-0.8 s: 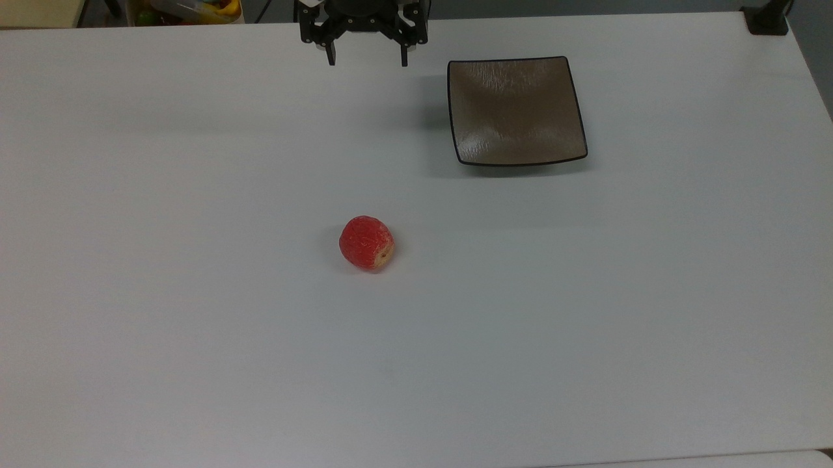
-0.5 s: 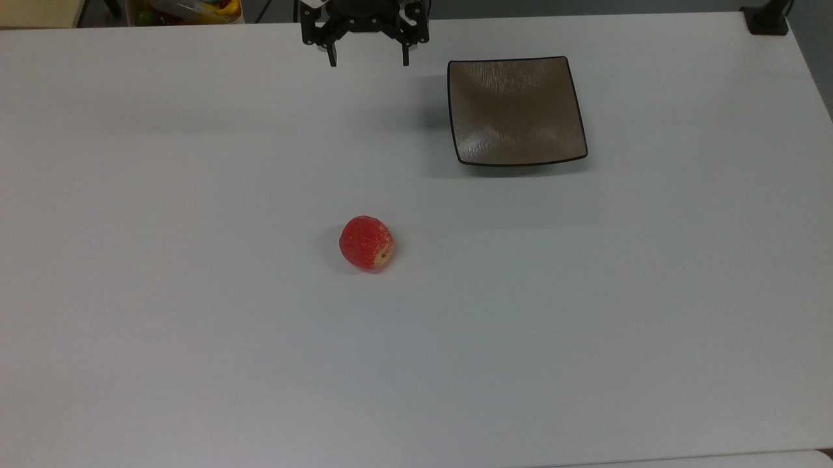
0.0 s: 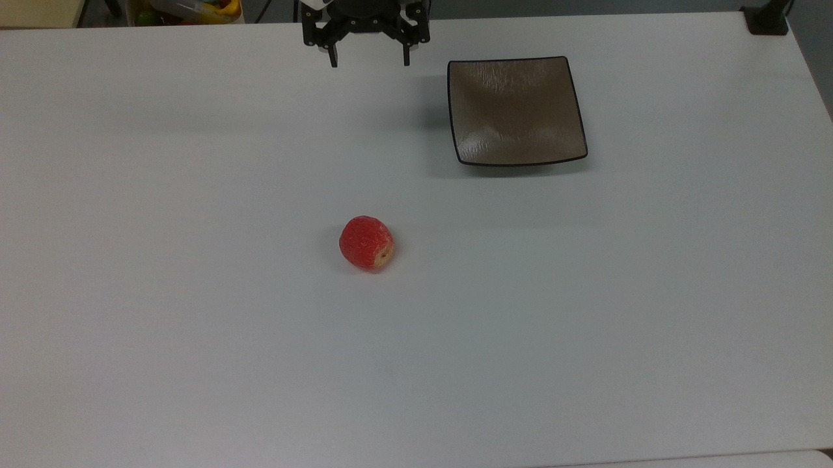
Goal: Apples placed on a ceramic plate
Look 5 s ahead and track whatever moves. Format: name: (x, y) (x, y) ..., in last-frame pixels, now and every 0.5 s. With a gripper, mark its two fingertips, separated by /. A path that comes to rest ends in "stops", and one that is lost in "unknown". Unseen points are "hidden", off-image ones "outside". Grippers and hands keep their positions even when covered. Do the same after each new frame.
red apple: (367, 243) (367, 243) (367, 243) (367, 243) (367, 243) (367, 243) (367, 244) (362, 252) (361, 258) (393, 231) (446, 166)
gripper: (338, 62)/(404, 60) (334, 69)/(398, 58) (322, 117)/(384, 100) (312, 178)/(364, 153) (310, 225)/(359, 199) (325, 232)/(371, 205) (335, 243)/(378, 214) (340, 255)/(369, 235) (339, 256)/(368, 237) (372, 232)/(401, 214) (429, 162)/(457, 143)

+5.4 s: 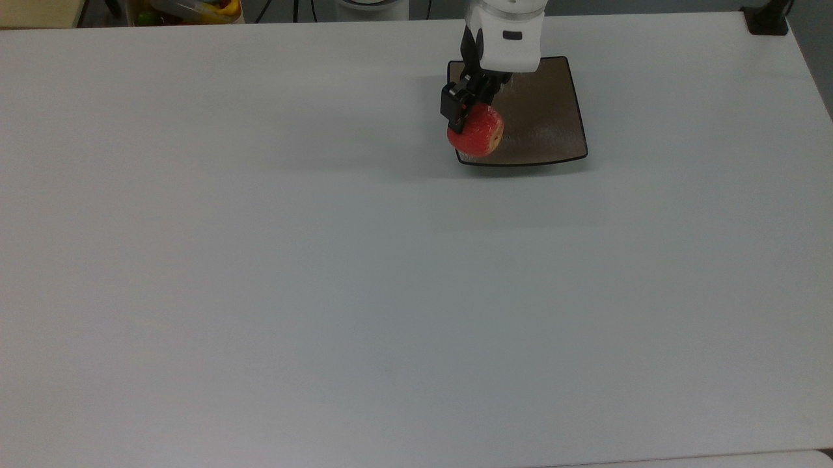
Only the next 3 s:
red apple: (475, 130) (492, 121) (536, 82) (506, 114) (505, 98) (524, 110) (522, 109)
gripper: (458, 127)/(482, 107) (452, 126)/(490, 95) (453, 123)/(494, 95) (433, 96)/(492, 83) (370, 64)/(437, 63) (314, 67)/(382, 67) (310, 71)/(376, 71)

